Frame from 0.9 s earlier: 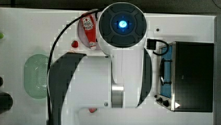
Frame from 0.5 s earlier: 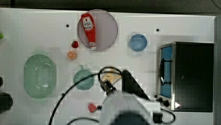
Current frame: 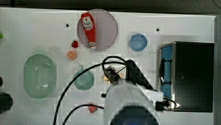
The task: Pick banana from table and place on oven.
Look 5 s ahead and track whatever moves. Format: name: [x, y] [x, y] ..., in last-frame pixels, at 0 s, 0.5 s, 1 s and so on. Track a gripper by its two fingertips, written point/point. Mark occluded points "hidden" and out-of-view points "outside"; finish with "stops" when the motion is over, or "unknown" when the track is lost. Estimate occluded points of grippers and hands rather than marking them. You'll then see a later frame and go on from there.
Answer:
peeled toy banana: [112, 77] [112, 77] [112, 77] hidden hidden hidden hidden hidden [179, 54] hidden hidden
gripper: [126, 92]/[113, 73] [122, 90]/[113, 75] [119, 83]/[110, 71] [114, 83]/[105, 72] [115, 80]/[109, 73] [114, 77]/[111, 72] [113, 69]/[109, 64] [143, 67]/[138, 57] [194, 77]/[189, 69] [200, 93]/[192, 85] [202, 82]/[187, 68]

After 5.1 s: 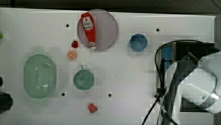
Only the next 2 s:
gripper: [202, 76]/[186, 63] [166, 72]/[150, 56] [121, 79]/[107, 57] [130, 92]/[117, 70] [132, 93]/[120, 71]

